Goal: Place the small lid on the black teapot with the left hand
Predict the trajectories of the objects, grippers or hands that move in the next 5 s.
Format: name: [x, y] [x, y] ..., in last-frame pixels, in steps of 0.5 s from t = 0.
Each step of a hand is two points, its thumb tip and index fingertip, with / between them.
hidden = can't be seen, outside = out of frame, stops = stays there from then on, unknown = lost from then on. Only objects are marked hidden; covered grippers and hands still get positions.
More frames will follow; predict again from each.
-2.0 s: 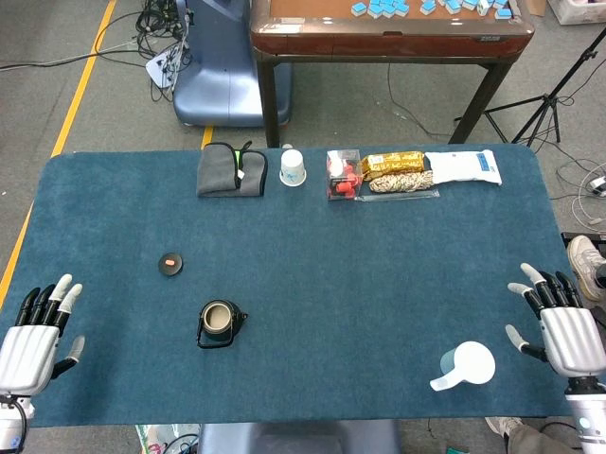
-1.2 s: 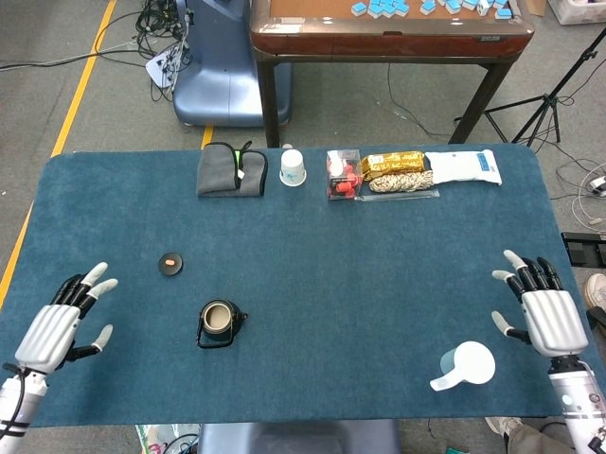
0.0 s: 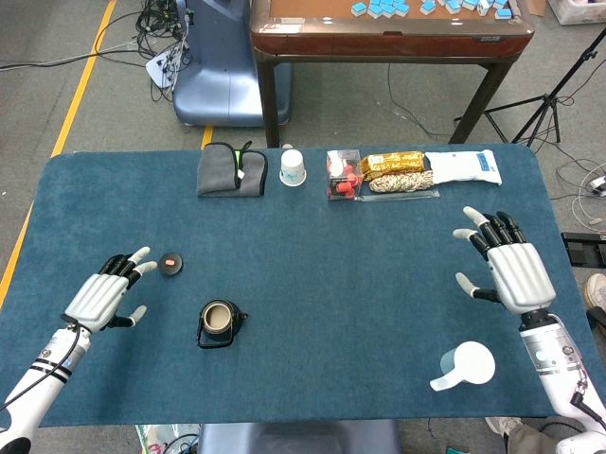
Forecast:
left robot hand: [144, 307]/[155, 265] [153, 303]/[166, 263] [159, 288]/[170, 251] [168, 281]/[180, 245] [170, 276]/[183, 246] [170, 274]/[183, 240] [168, 274]/[182, 239] [164, 277]/[178, 243] [160, 279]/[175, 246] stops
right robot hand: [458, 275]/[454, 233] [454, 268]/[451, 224] [448, 263]/[443, 221] [445, 261]/[440, 221] [438, 260]/[433, 220] [433, 258]/[428, 219] [429, 257]/[423, 219] [423, 256]/[417, 218] [418, 255]/[412, 218] stops

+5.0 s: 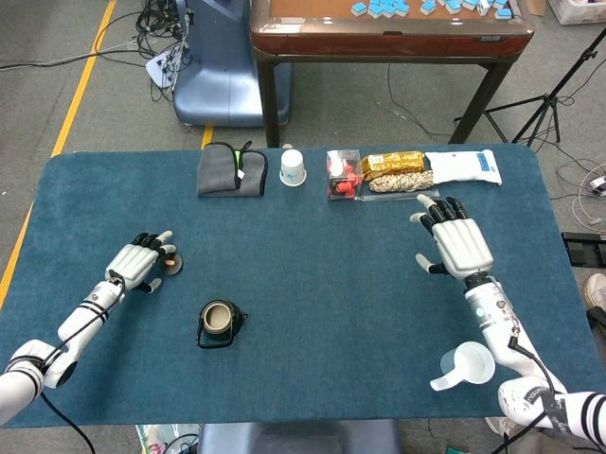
small black lid with orange knob: [170, 264] [170, 264] [171, 265] [169, 267] [168, 269] [163, 270] [157, 278] [165, 288] [169, 300] [177, 309] [197, 314]
left robot hand: [160, 279]/[174, 249] [162, 279]/[177, 250] [165, 279]/[179, 251] [165, 280]/[178, 255] [163, 281]/[176, 256] [158, 283]/[171, 256] [151, 293]/[166, 265] [160, 303]/[174, 273] [163, 315]/[177, 285] [172, 324]/[186, 292] [191, 329]/[206, 297]
right robot hand: [418, 255]/[412, 219] [418, 255]/[412, 219] [418, 254]/[412, 218] [419, 254]/[414, 217] [419, 253]/[414, 217] [419, 253]/[413, 216] [415, 252]/[407, 215] [409, 244]/[401, 207] [411, 244]/[402, 206] [414, 244]/[403, 207] [418, 245]/[408, 208]

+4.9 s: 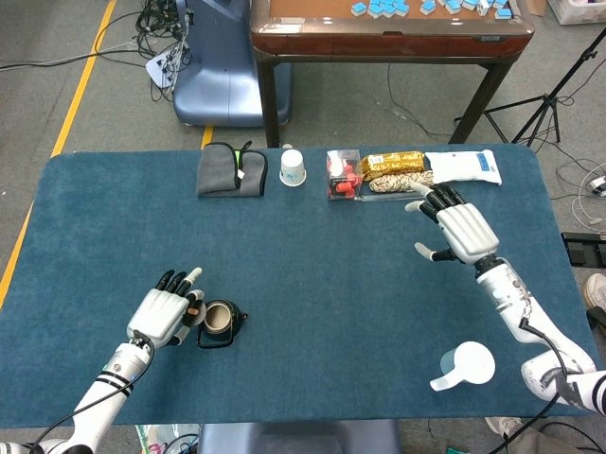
small black lid with orange knob: [193, 313] [211, 316] [224, 316] [222, 314] [218, 314] stops
left robot hand: [187, 328]/[203, 296] [204, 331]/[221, 299] [217, 331]/[233, 300] [215, 329]/[232, 298] [210, 327]/[227, 297] [206, 327]/[223, 297] [204, 327]/[222, 296] [194, 331]/[211, 298] [193, 337]/[210, 305] [193, 341]/[210, 310] [187, 329]/[203, 296]
right robot hand: [417, 245]/[407, 208] [421, 246]/[411, 209] [428, 247]/[418, 209] [431, 245]/[422, 207] stops

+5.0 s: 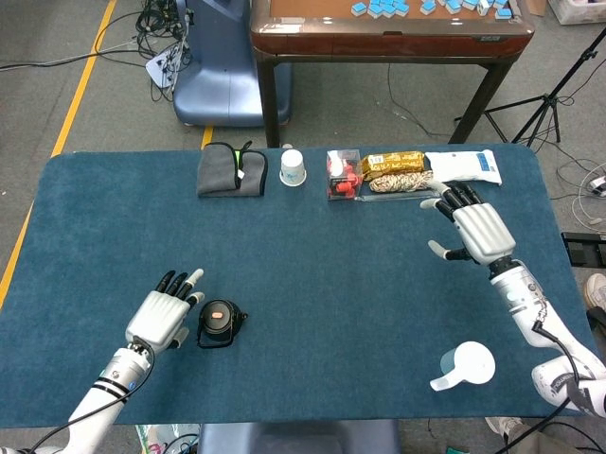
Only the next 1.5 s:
left robot hand: [187, 329]/[203, 296] [145, 315]/[155, 279] [113, 321]/[119, 284] [114, 329]/[120, 293]
right robot hand: [430, 242]/[421, 205] [457, 264]/[450, 225] [483, 306]/[479, 264] [498, 327]/[496, 285]

